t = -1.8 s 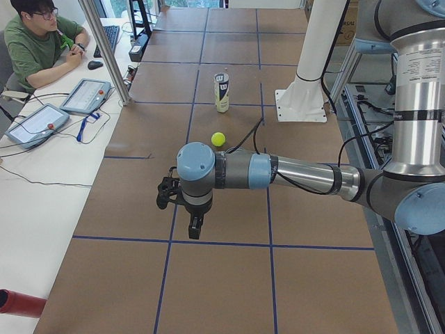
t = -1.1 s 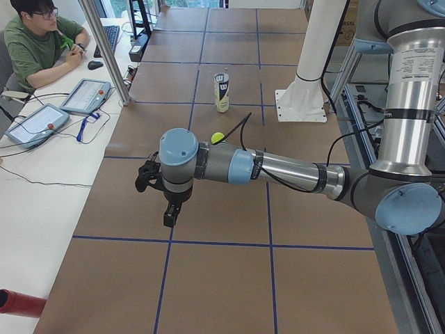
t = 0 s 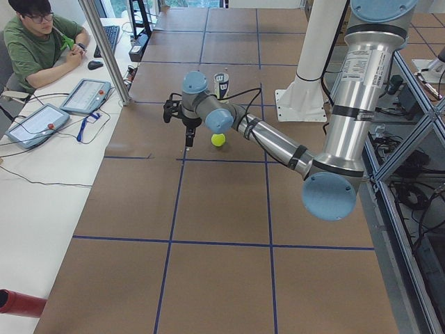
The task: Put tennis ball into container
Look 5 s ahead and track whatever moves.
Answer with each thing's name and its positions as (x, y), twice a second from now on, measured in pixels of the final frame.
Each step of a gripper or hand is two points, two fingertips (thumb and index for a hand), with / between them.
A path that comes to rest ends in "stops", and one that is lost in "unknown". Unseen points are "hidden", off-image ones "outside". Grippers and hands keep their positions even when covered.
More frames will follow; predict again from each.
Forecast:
yellow tennis ball: (218, 139) (218, 139) (218, 139) (218, 139) (218, 139) (218, 139) (218, 139) (218, 138) (216, 125) (213, 105) (213, 89)
robot's left gripper: (190, 146)/(193, 128) (208, 136)/(208, 121) (214, 137)/(214, 124) (217, 141)/(217, 128) (218, 144)/(218, 131) (218, 147)/(218, 134) (219, 149)/(219, 136) (219, 146)/(219, 137) (219, 135)/(219, 126) (212, 114)/(211, 104) (218, 95)/(216, 86)

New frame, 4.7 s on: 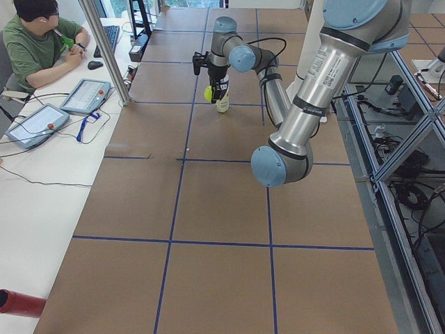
yellow tennis ball: (211, 94) (215, 86) (218, 78) (221, 70) (221, 74) (222, 78) (222, 80) (222, 80) hidden hidden hidden
hand on the left: (72, 49)/(78, 48) (73, 50)/(78, 48) (73, 50)/(78, 48) (73, 50)/(79, 49) (73, 50)/(79, 49) (73, 50)/(79, 49) (73, 50)/(79, 49) (73, 50)/(79, 49) (68, 50)/(73, 50) (61, 50)/(68, 51) (63, 47)/(69, 48)
robot's left gripper: (213, 104)/(212, 94) (221, 89)/(219, 80) (220, 78)/(218, 70) (224, 77)/(221, 69) (225, 78)/(221, 70) (225, 77)/(221, 69) (225, 78)/(221, 66) (225, 85)/(223, 73) (206, 109)/(209, 97) (187, 149)/(194, 134) (190, 199)/(197, 178)

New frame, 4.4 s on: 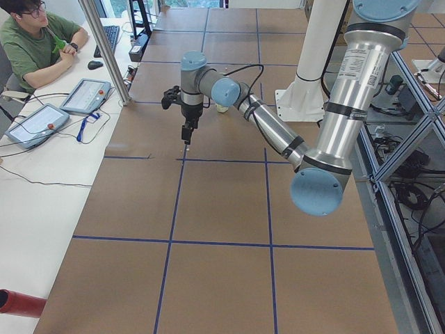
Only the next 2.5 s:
green-handled tool: (59, 44) (63, 42) (66, 42) (68, 46) (69, 50) (71, 51)
hand on the right: (65, 47)/(63, 52) (67, 43)/(68, 49) (64, 42)/(67, 48) (51, 49)/(56, 53) (39, 55)/(46, 58) (24, 57)/(30, 60)
robot's left gripper: (188, 145)/(195, 130) (188, 193)/(196, 173) (201, 224)/(205, 201) (207, 234)/(210, 209) (206, 236)/(210, 211) (206, 239)/(210, 213)

